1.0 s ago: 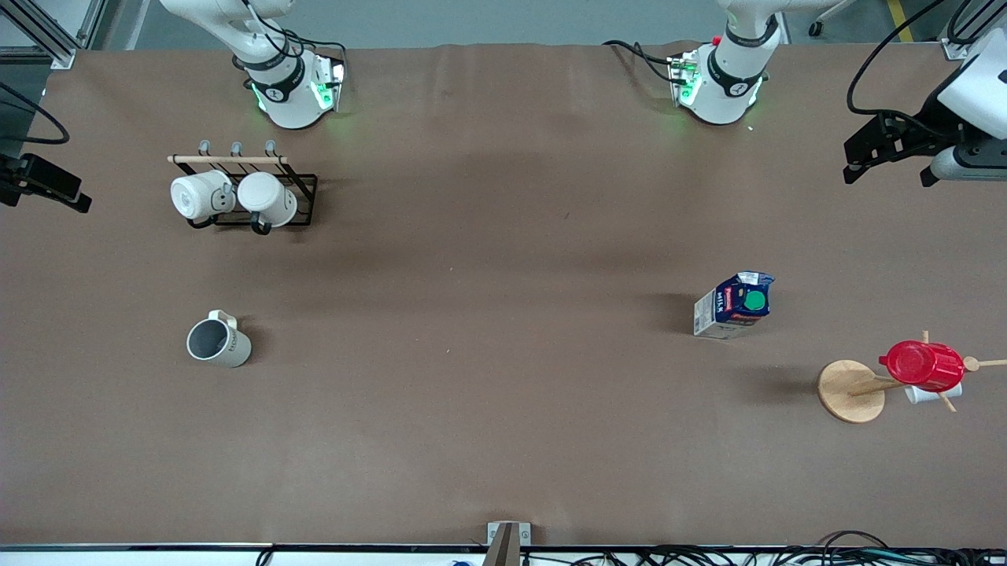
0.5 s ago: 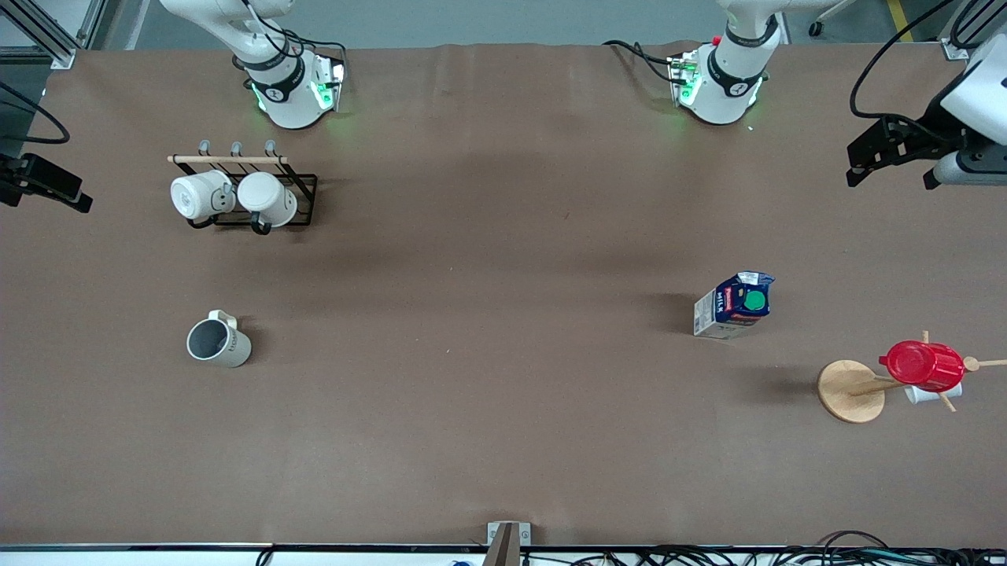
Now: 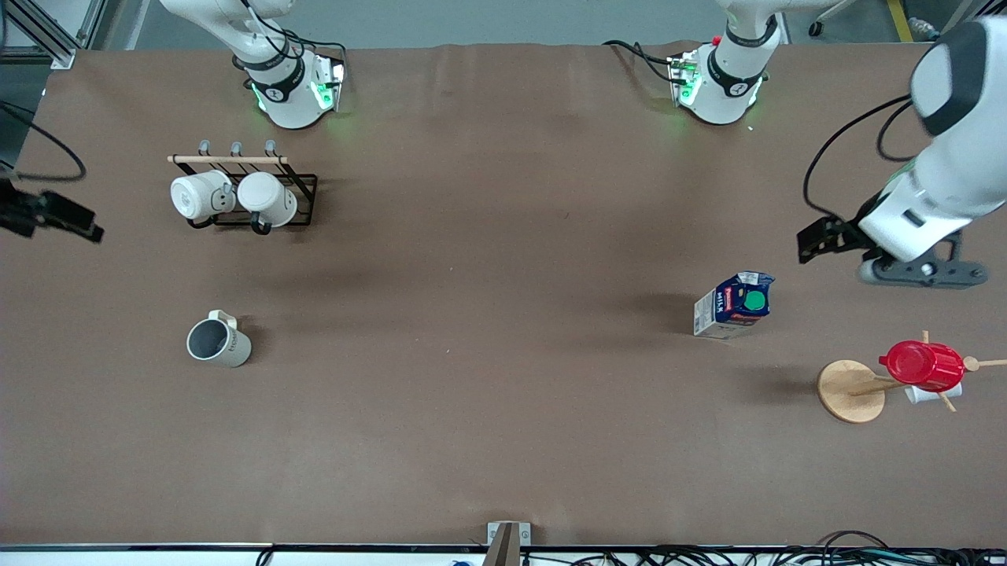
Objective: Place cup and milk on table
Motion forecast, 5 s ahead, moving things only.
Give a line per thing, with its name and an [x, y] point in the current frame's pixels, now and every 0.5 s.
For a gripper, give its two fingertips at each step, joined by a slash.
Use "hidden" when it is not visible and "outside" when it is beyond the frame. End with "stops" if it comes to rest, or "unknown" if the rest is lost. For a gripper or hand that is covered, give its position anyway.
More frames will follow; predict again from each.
grey mug: [219, 340] [219, 340] [219, 340] [220, 339] [246, 333] [333, 324] [417, 316] [456, 318] [472, 312] stops
blue and white milk carton: [732, 307] [732, 307] [732, 307] [732, 307] [732, 307] [732, 309] [731, 311] [720, 308] [669, 305] [603, 305] [557, 302]
robot's left gripper: [799, 263]/[858, 266] [758, 287]/[808, 291] [740, 295]/[788, 299] [735, 295]/[778, 300] [735, 296]/[759, 299] [735, 298]/[756, 301] [739, 301]/[757, 303] [727, 299]/[746, 300] [672, 294]/[692, 293] [602, 296]/[621, 293] [554, 291]/[572, 287]
robot's right gripper: [41, 238]/[103, 243] [116, 324]/[166, 323] [169, 340]/[212, 337] [189, 340]/[207, 340] [200, 334]/[202, 334] [295, 319]/[296, 319] [402, 310]/[404, 311] [439, 312]/[440, 313] [454, 306]/[456, 307] [456, 306]/[458, 307] [448, 304]/[465, 310]

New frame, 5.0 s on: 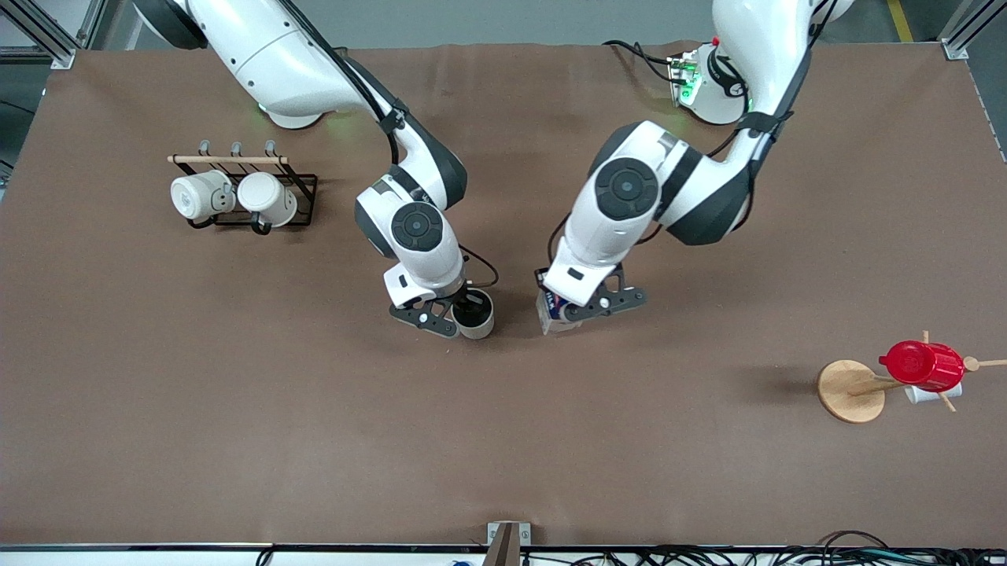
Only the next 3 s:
blue and white milk carton: [559, 302] [526, 299] [517, 297] [510, 296] stops
robot's left gripper: [557, 292]/[575, 287] [522, 292]/[540, 287] [503, 289]/[522, 285] [492, 293]/[535, 284] [570, 304]/[625, 292] [771, 257]/[842, 247] [845, 195]/[914, 195]
robot's right gripper: [448, 304]/[464, 310] [397, 298]/[441, 312] [189, 277]/[244, 287] [38, 225]/[102, 234] [28, 213]/[95, 219] [33, 214]/[99, 218] [37, 214]/[101, 218]

